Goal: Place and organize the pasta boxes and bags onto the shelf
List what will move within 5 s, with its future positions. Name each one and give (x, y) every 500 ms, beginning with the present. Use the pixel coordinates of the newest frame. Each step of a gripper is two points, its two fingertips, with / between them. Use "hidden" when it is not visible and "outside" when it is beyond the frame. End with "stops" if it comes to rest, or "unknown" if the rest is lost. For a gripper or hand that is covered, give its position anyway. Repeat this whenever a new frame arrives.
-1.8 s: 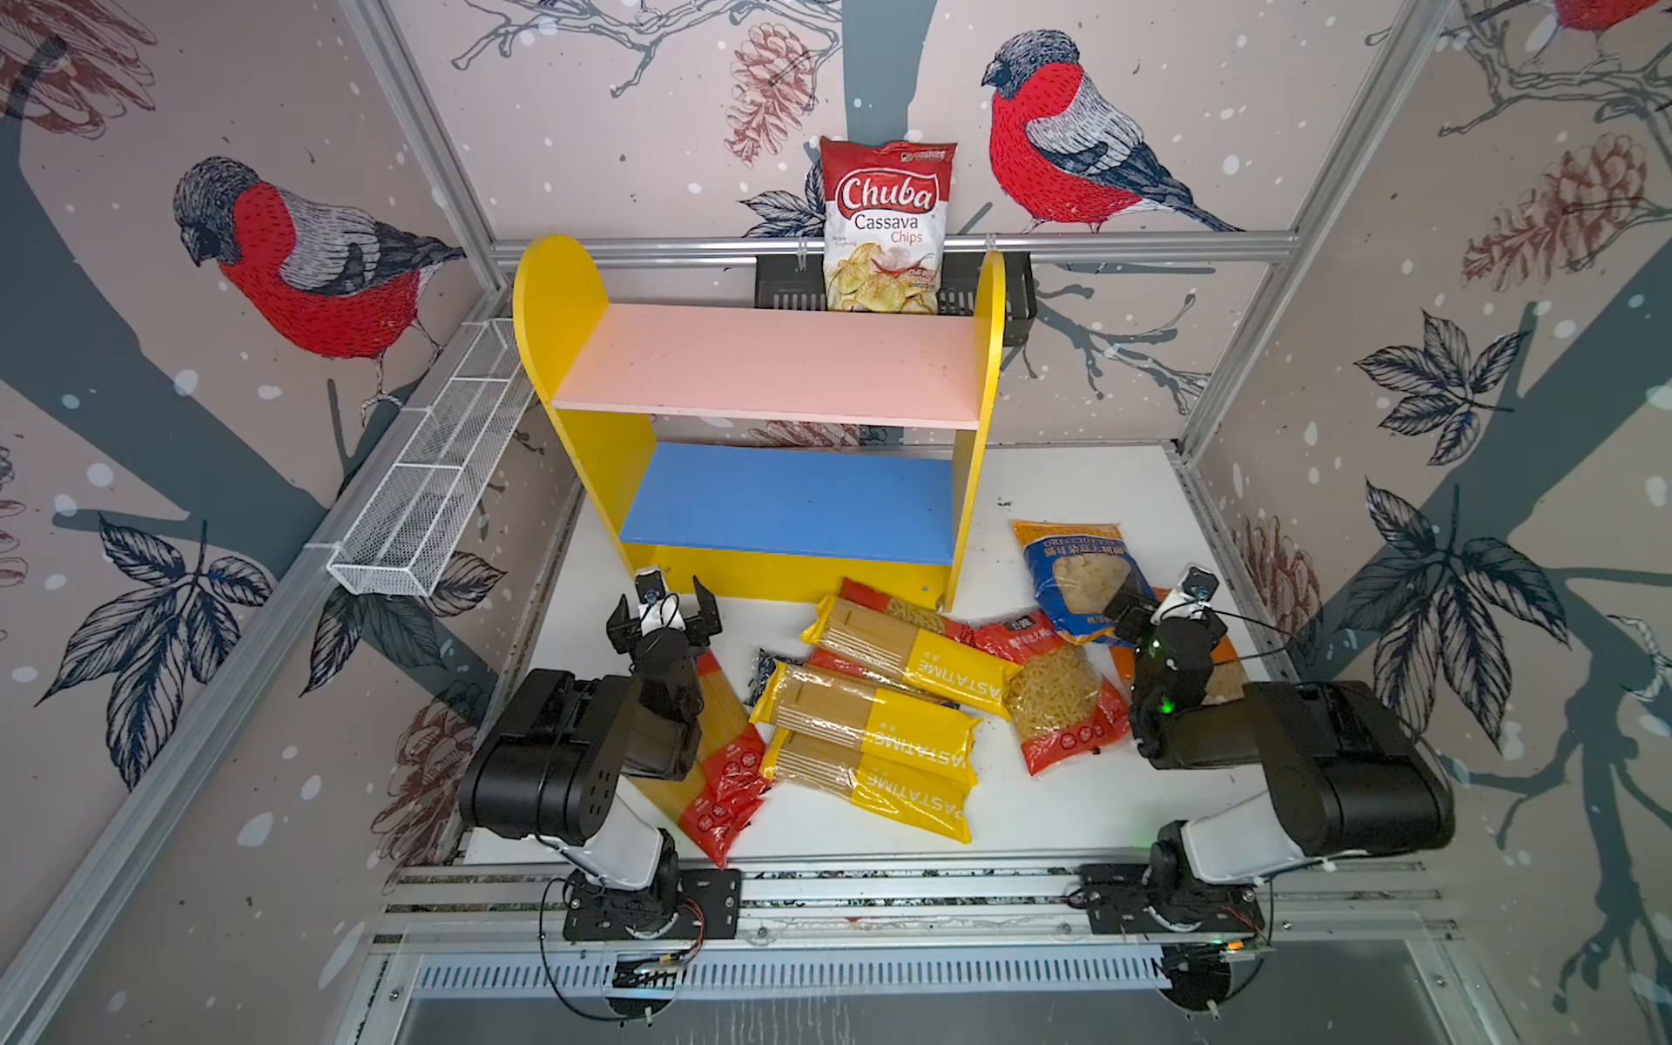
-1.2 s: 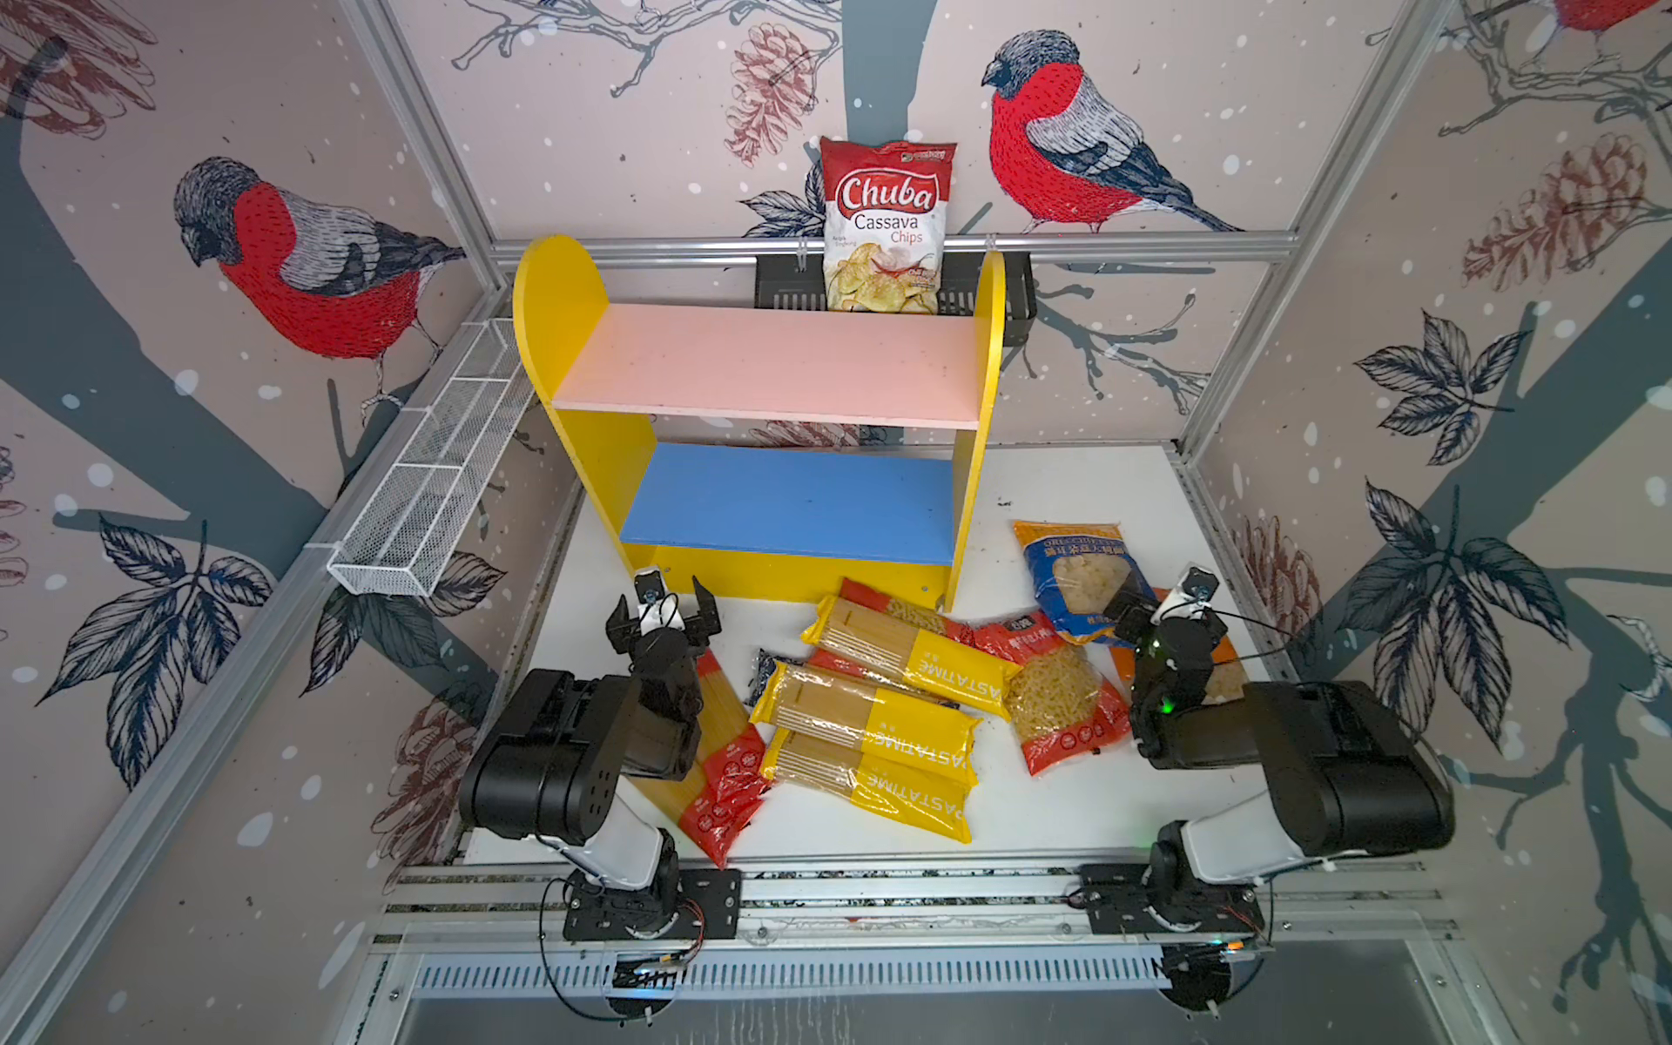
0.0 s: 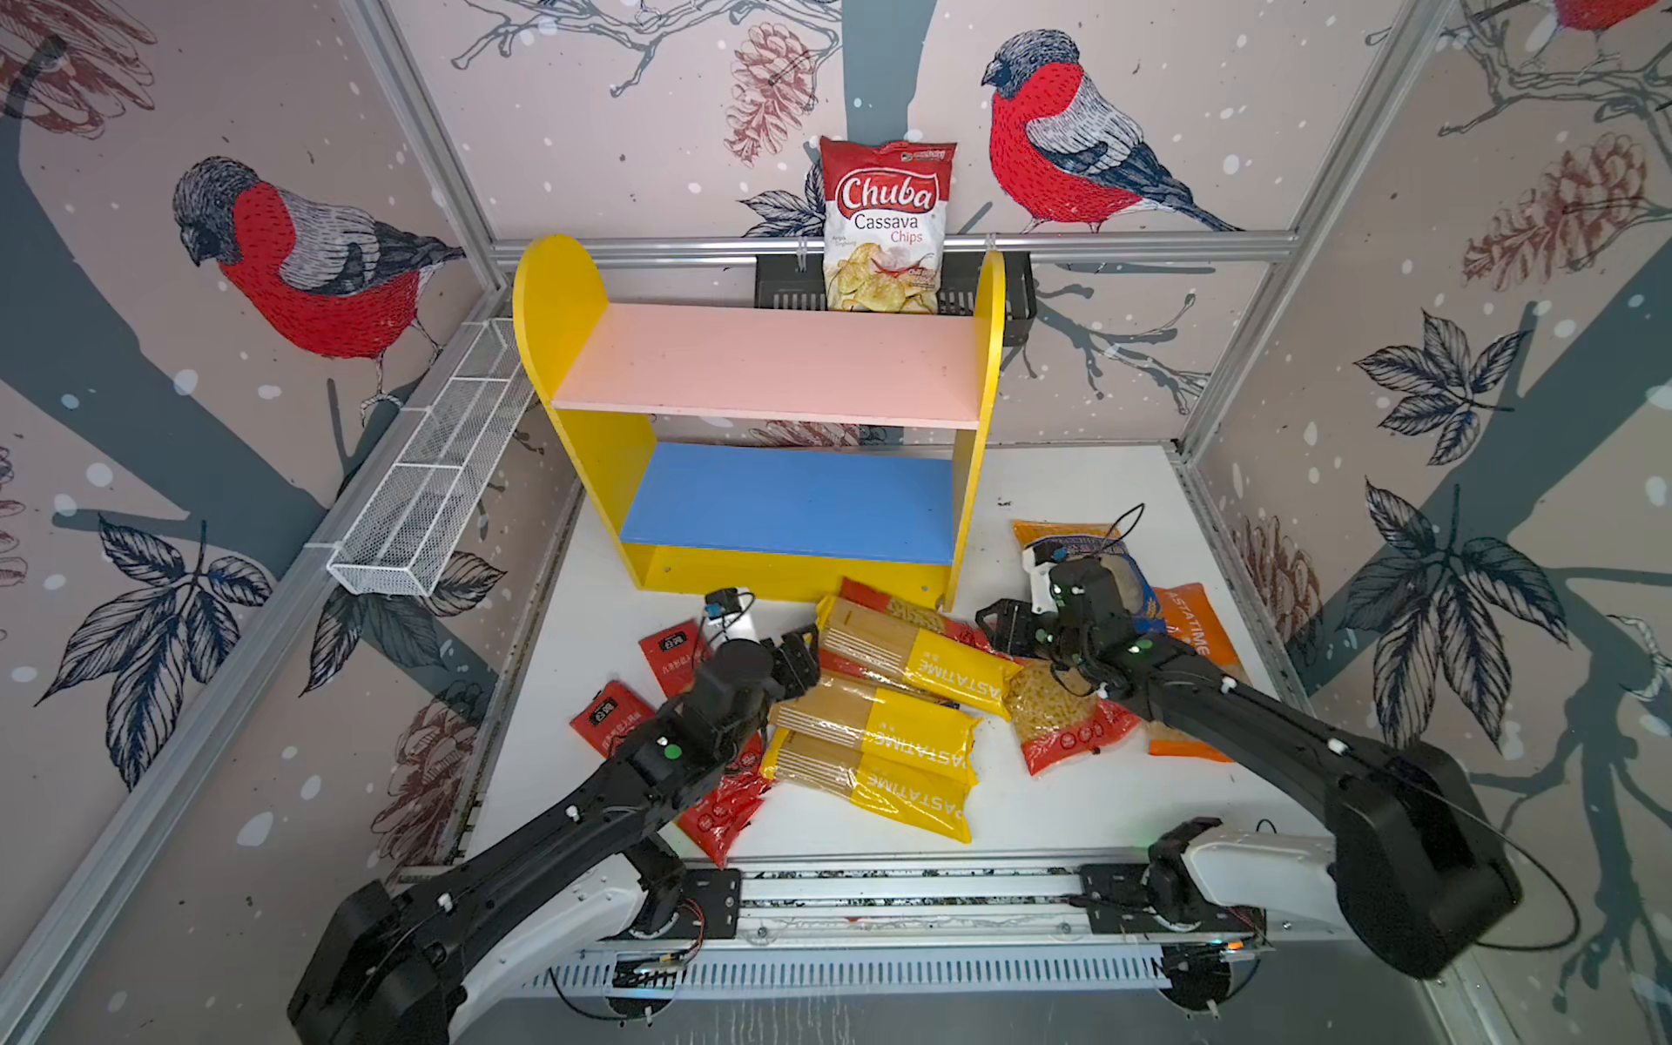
yellow spaghetti bag: (912, 653) (912, 653) (912, 653) (907, 655) (891, 671) (880, 683) (874, 684) (862, 664) (825, 616) (807, 575) (778, 506)
robot's left gripper: (773, 640)/(813, 627) (851, 676)/(882, 667) (857, 657)/(875, 649) (845, 640)/(865, 631) (815, 654)/(840, 639) (841, 681)/(863, 670) (829, 657)/(847, 645) (792, 625)/(816, 606) (815, 582)/(826, 571) (812, 528)/(814, 525) (784, 459)/(785, 454)
robot's right gripper: (979, 617)/(1008, 622) (944, 642)/(975, 645) (937, 675)/(955, 677) (940, 657)/(943, 658) (897, 704)/(916, 714) (901, 681)/(919, 690) (891, 690)/(893, 691) (883, 675)/(885, 676) (846, 635)/(847, 635) (826, 596)/(829, 596) (807, 587)/(816, 586)

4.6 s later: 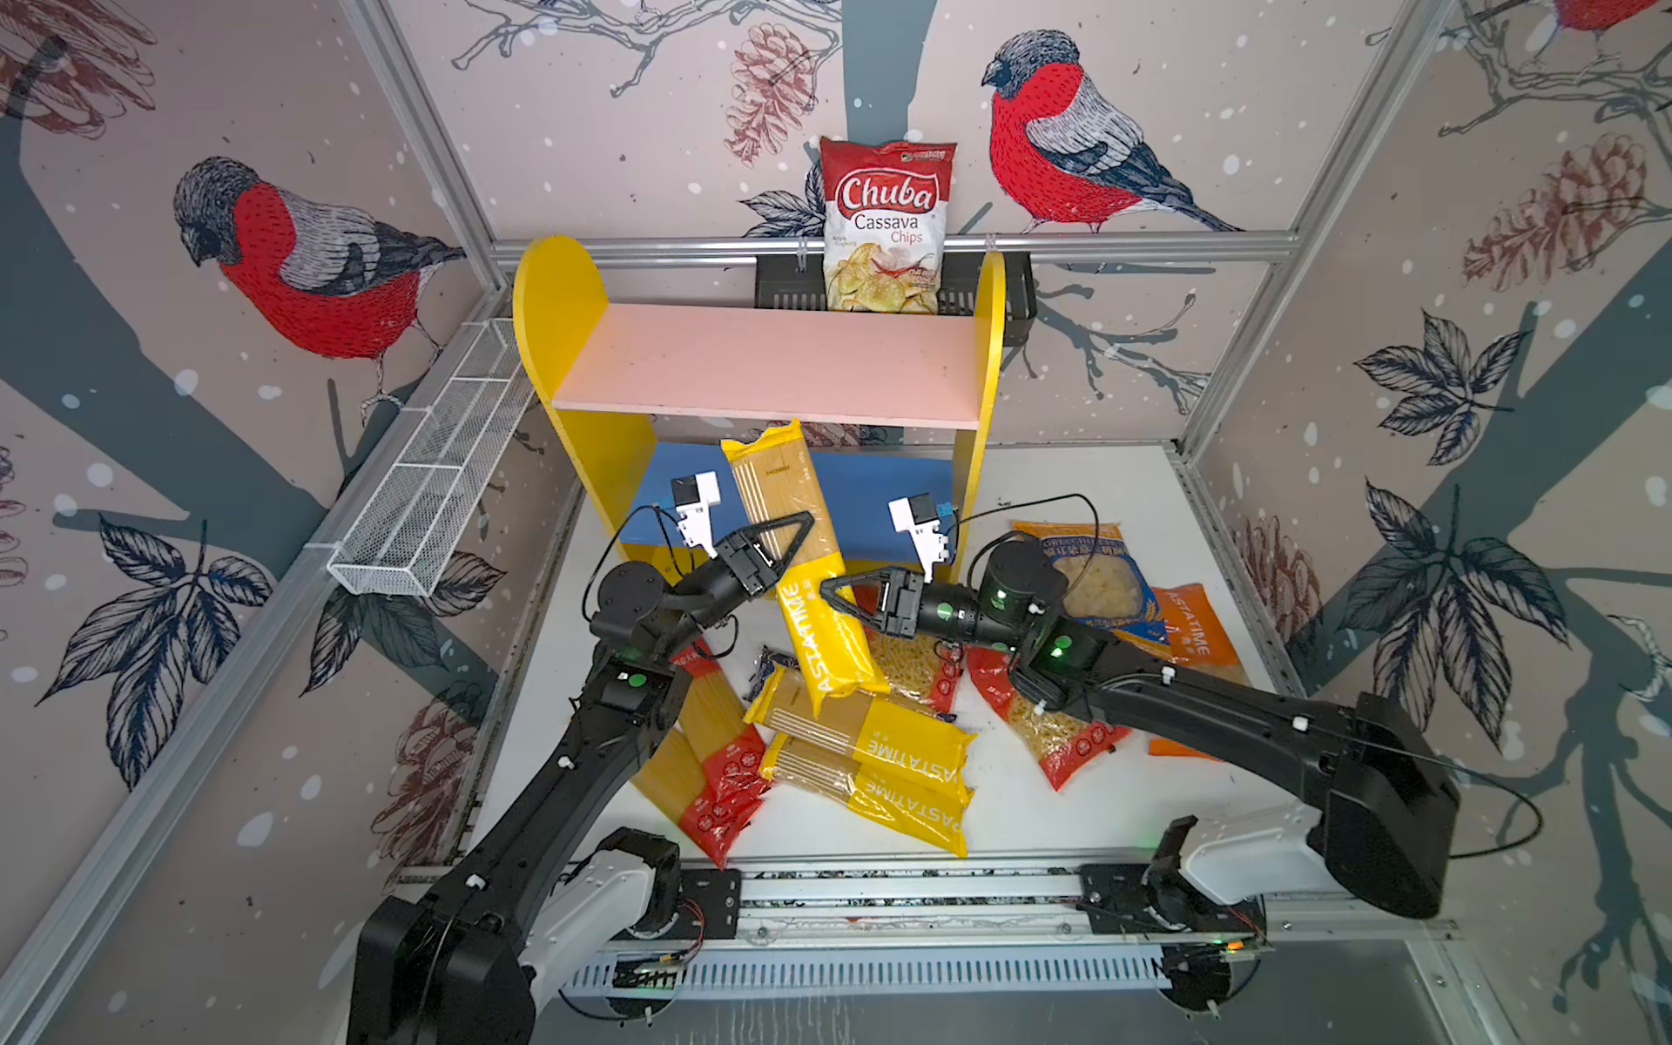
yellow spaghetti bag: (805, 567) (772, 491) (750, 421) (754, 375) (759, 371) (745, 366) (709, 360) (636, 356) (618, 355) stops
robot's left gripper: (808, 520)/(811, 517) (782, 446)/(784, 441) (737, 403)/(739, 383) (711, 440)/(703, 410) (741, 442)/(737, 412) (740, 422)/(742, 405) (679, 399)/(681, 390) (613, 401)/(614, 392) (589, 391)/(589, 381) (578, 423)/(584, 380) (609, 464)/(628, 429)
robot's right gripper: (821, 590)/(825, 591) (799, 584)/(805, 583) (761, 510)/(762, 513) (740, 417)/(741, 427) (760, 449)/(768, 474) (821, 528)/(833, 549) (829, 537)/(842, 557) (833, 544)/(846, 562) (833, 548)/(847, 565) (831, 553)/(847, 569) (853, 582)/(875, 595)

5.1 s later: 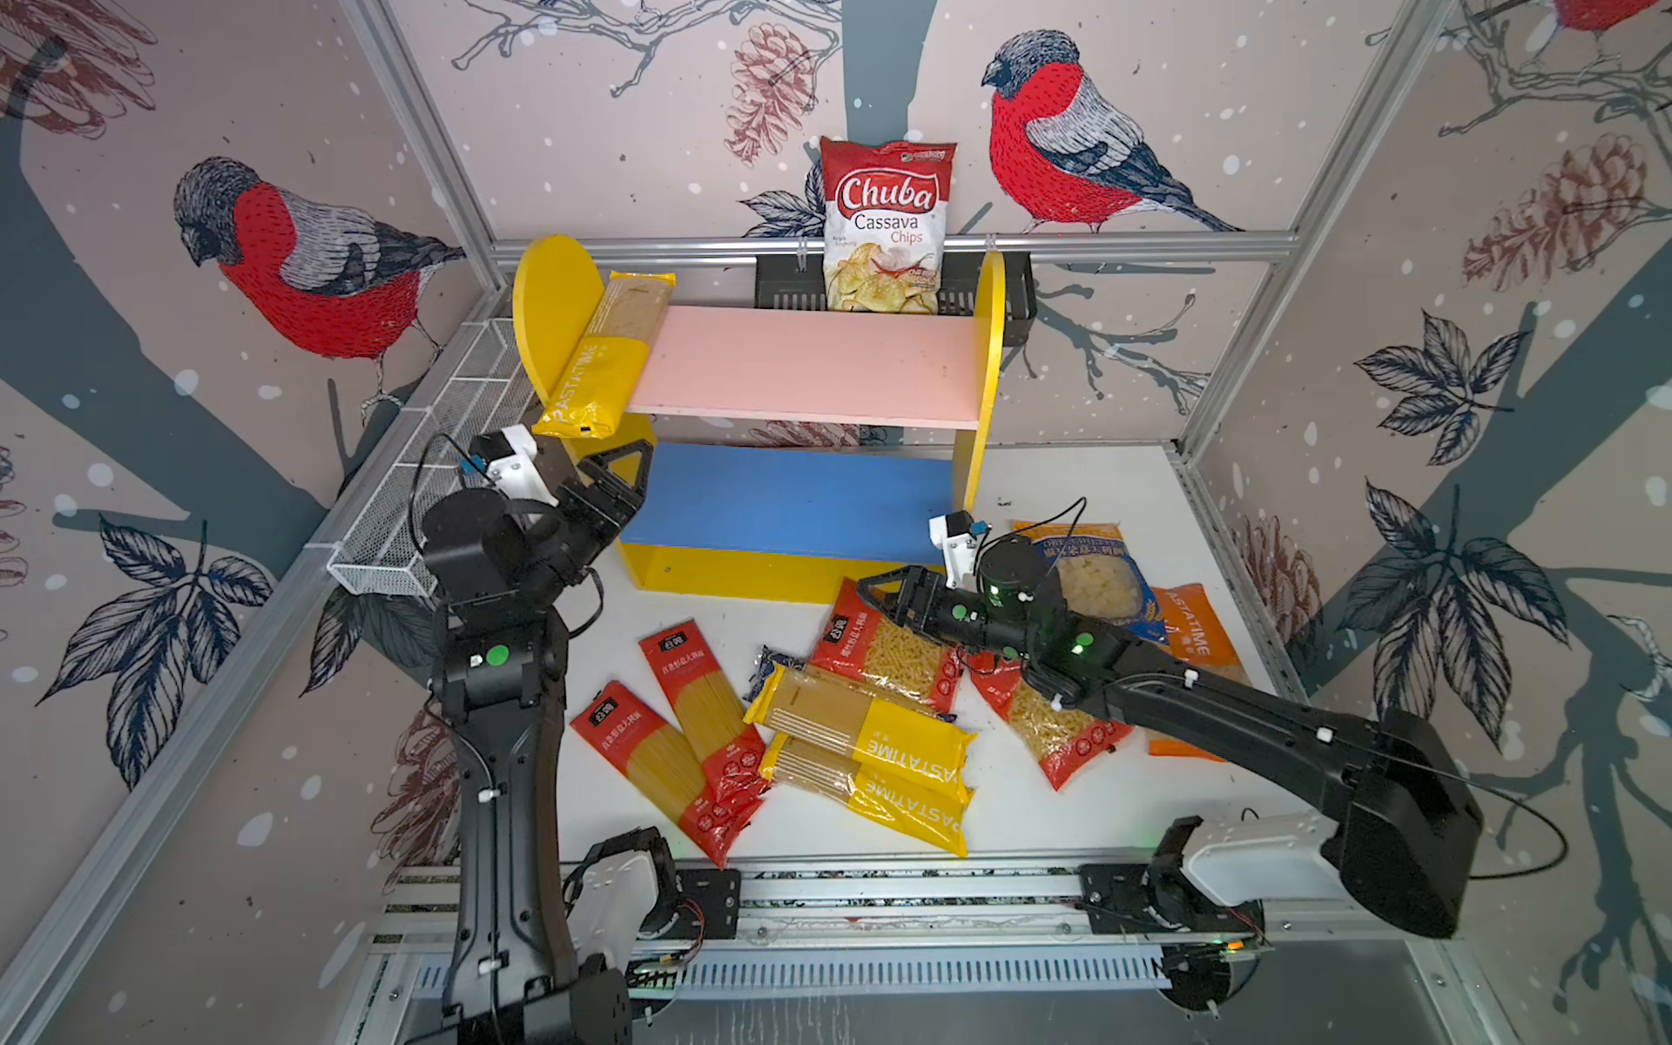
yellow spaghetti bag: (860, 726) (860, 726) (860, 726) (860, 726) (927, 658) (886, 682) (890, 676) (879, 683) (869, 691) (868, 691) (865, 662)
robot's left gripper: (622, 478)/(646, 445) (800, 618)/(840, 613) (853, 704)/(888, 702) (851, 693)/(878, 685) (832, 664)/(865, 651) (836, 686)/(865, 669) (843, 699)/(870, 685) (838, 694)/(862, 679) (830, 706)/(848, 695) (838, 699)/(849, 690) (795, 637)/(815, 619)
robot's right gripper: (860, 585)/(883, 599) (906, 666)/(939, 669) (934, 744)/(968, 746) (923, 737)/(927, 738) (983, 688)/(985, 692) (926, 721)/(938, 735) (946, 686)/(985, 697) (895, 731)/(921, 730) (878, 740)/(902, 747) (877, 730)/(881, 732) (879, 715)/(881, 716)

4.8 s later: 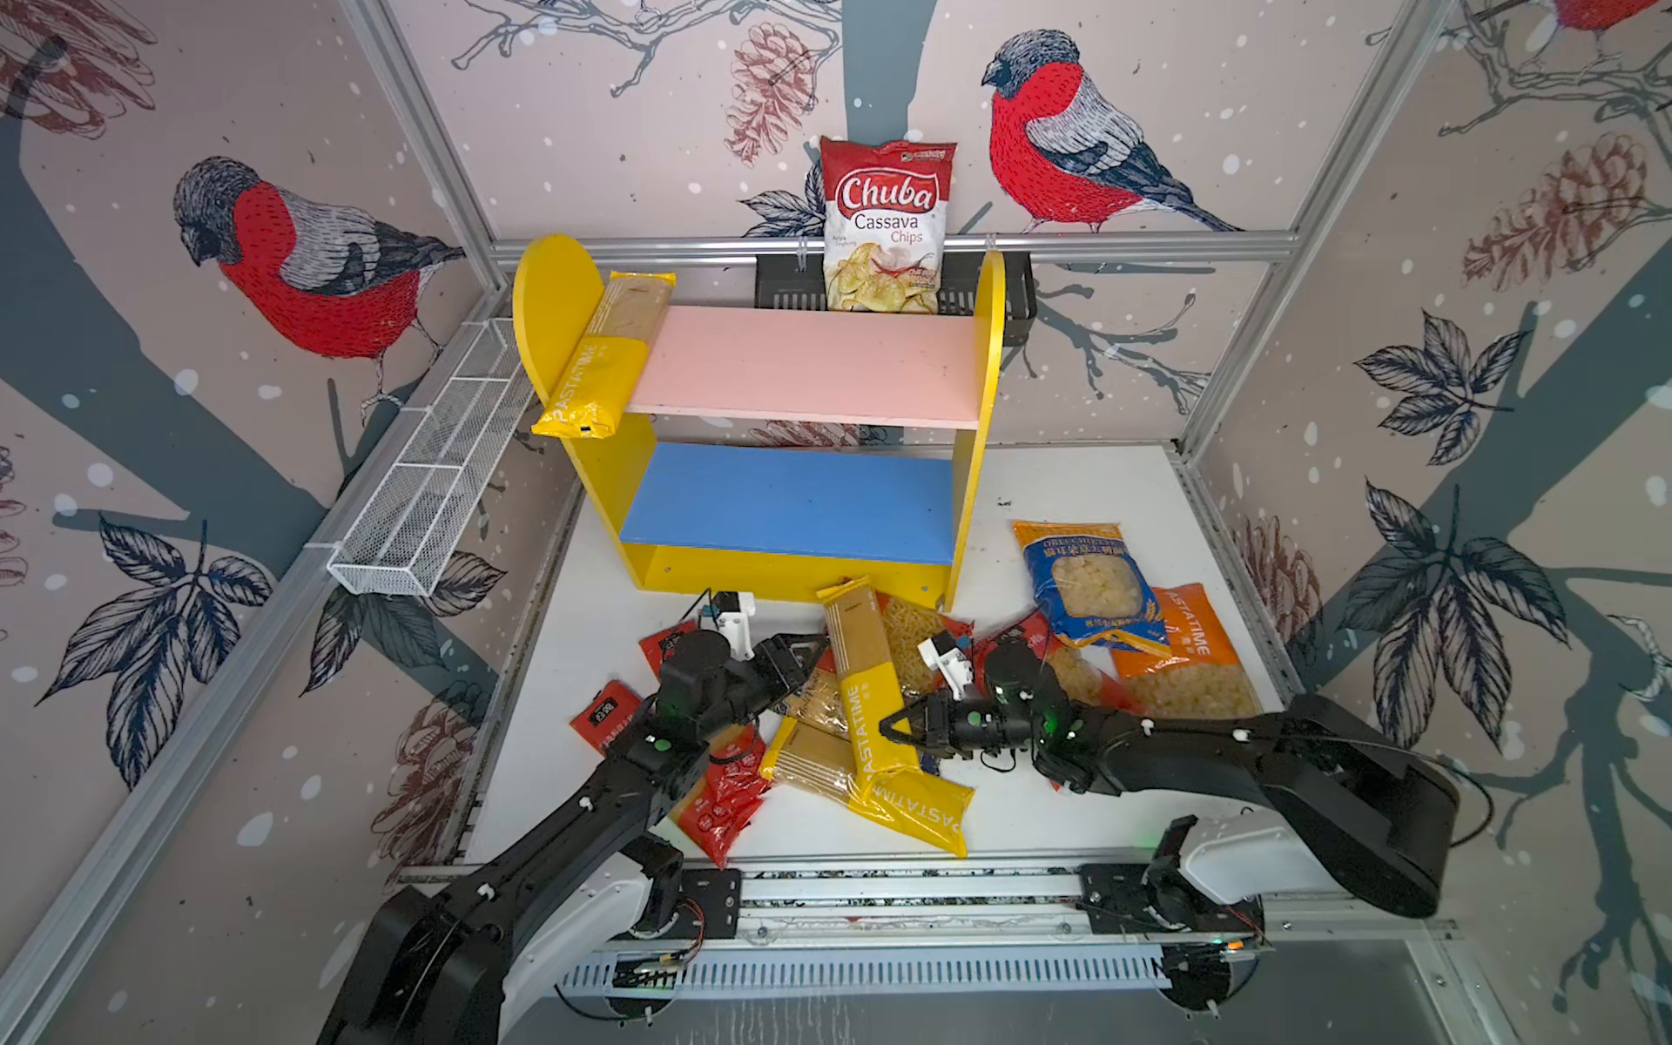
yellow spaghetti bag: (870, 684) (853, 632) (828, 596) (825, 566) (818, 518) (792, 455) (781, 363) (776, 379) (766, 375) (739, 367) (700, 359)
robot's left gripper: (814, 652)/(827, 641) (796, 620)/(810, 601) (824, 578)/(829, 572) (835, 538)/(838, 538) (831, 497)/(834, 497) (782, 473)/(791, 469) (753, 457)/(757, 439) (748, 458)/(749, 434) (768, 441)/(770, 428) (711, 420)/(712, 411) (678, 409)/(678, 400)
robot's right gripper: (880, 728)/(883, 730) (874, 690)/(875, 690) (852, 668)/(852, 667) (846, 652)/(849, 644) (835, 636)/(838, 631) (799, 563)/(801, 562) (761, 449)/(766, 455) (788, 459)/(798, 478) (837, 529)/(850, 546) (828, 596)/(847, 612) (839, 604)/(858, 618)

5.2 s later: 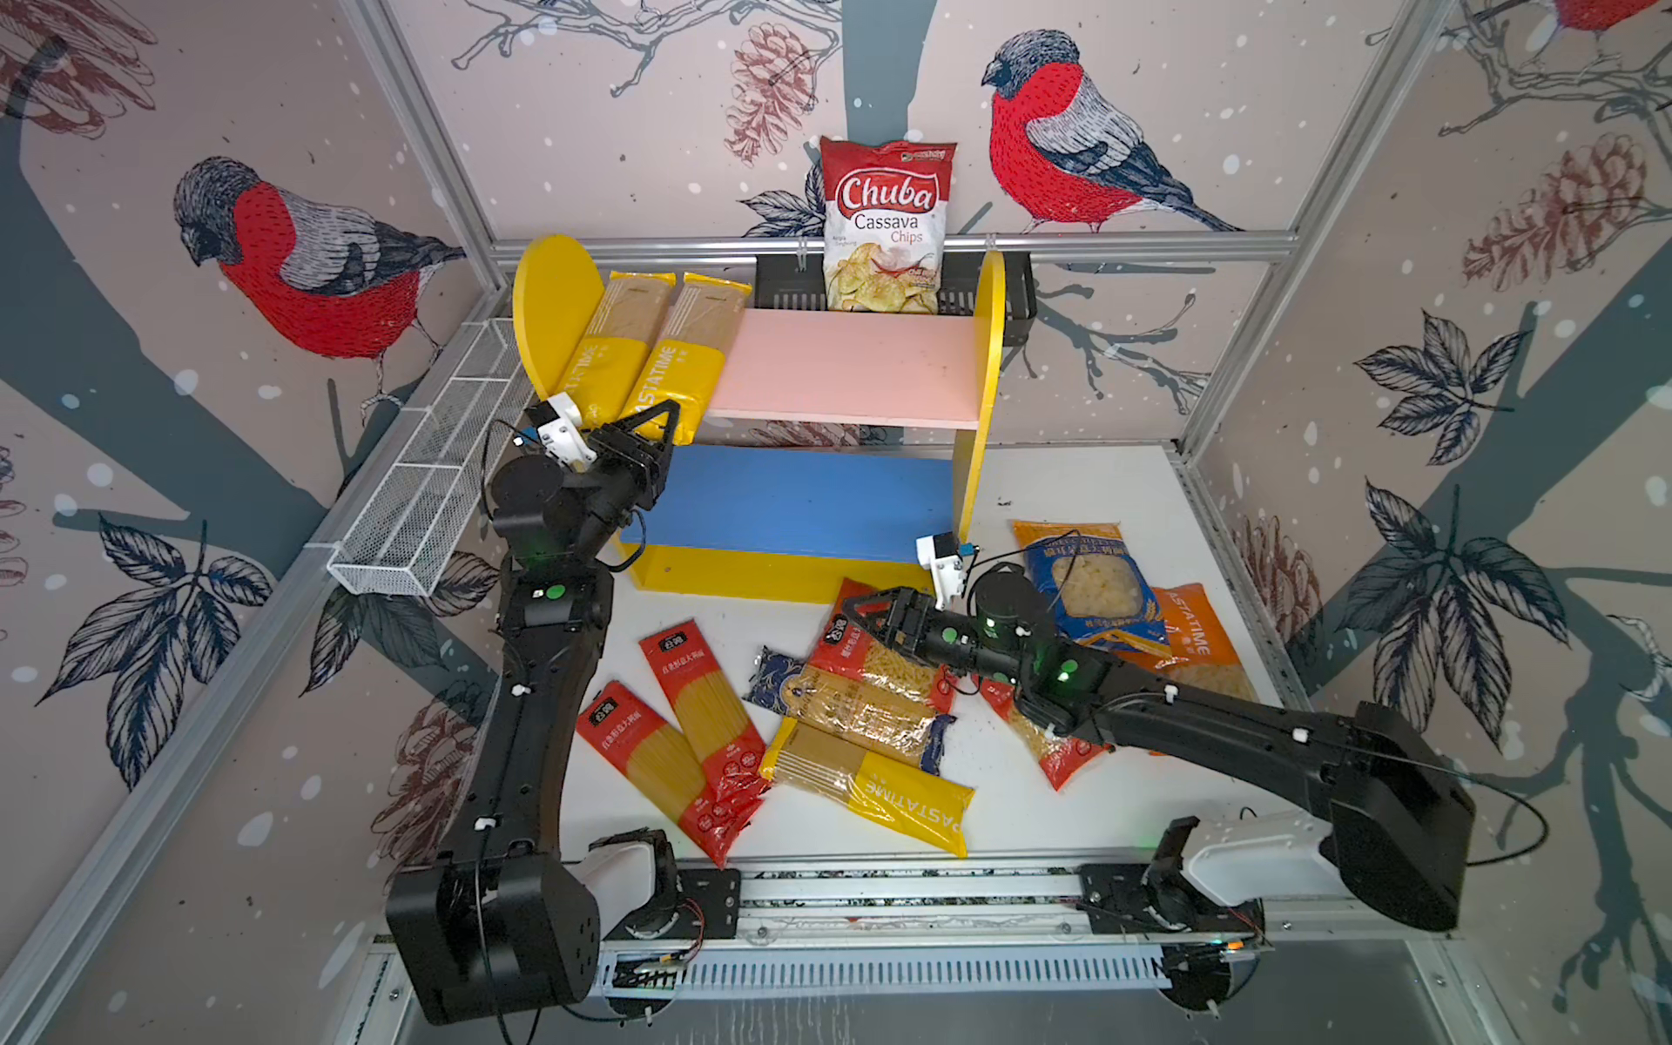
yellow spaghetti bag: (867, 786) (867, 786) (867, 786) (867, 786) (867, 786) (867, 786) (883, 773) (910, 726) (920, 692) (906, 696) (902, 701)
robot's left gripper: (674, 412)/(674, 404) (666, 404)/(665, 395) (664, 413)/(663, 382) (677, 486)/(695, 459) (755, 641)/(791, 628) (724, 636)/(764, 618) (720, 620)/(758, 601) (737, 616)/(774, 600) (777, 649)/(811, 635) (834, 695)/(867, 685) (851, 707)/(876, 699)
robot's right gripper: (844, 605)/(864, 618) (842, 611)/(862, 623) (838, 611)/(859, 624) (841, 620)/(867, 629) (847, 764)/(879, 742) (814, 792)/(848, 750) (838, 759)/(846, 750) (907, 657)/(920, 654) (866, 643)/(904, 639) (939, 699)/(973, 704) (919, 720)/(938, 725)

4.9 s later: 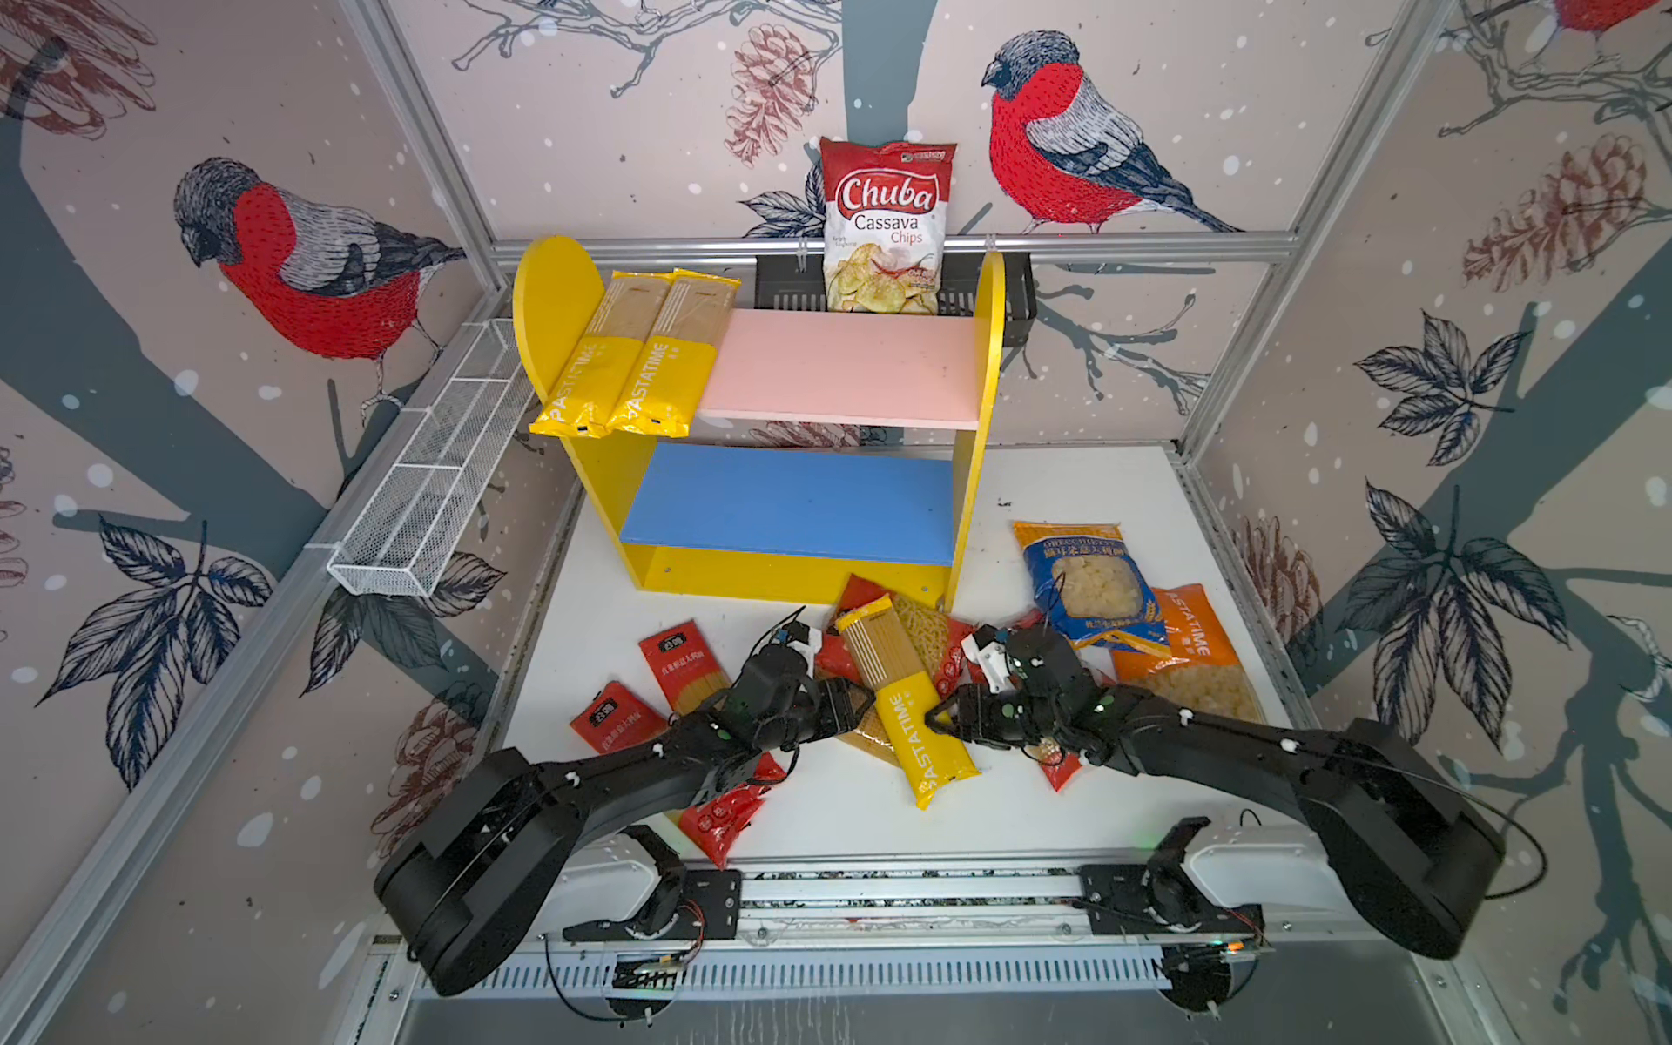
yellow spaghetti bag: (904, 700) (894, 705) (885, 710) (882, 704) (880, 673) (865, 617) (862, 600) (862, 579) (855, 526) (831, 468) (792, 365)
robot's left gripper: (847, 705)/(874, 696) (853, 710)/(871, 703) (858, 712)/(868, 708) (849, 696)/(856, 693) (825, 643)/(849, 635) (837, 586)/(856, 589) (854, 565)/(859, 567) (861, 538)/(864, 539) (854, 495)/(858, 495) (790, 460)/(804, 462) (663, 467)/(705, 456)
robot's right gripper: (926, 720)/(946, 726) (897, 726)/(917, 732) (887, 719)/(903, 724) (892, 715)/(895, 715) (885, 696)/(888, 696) (879, 636)/(880, 634) (872, 629)/(874, 627) (875, 629)/(883, 619) (874, 639)/(877, 633) (847, 563)/(849, 561) (782, 424)/(786, 429)

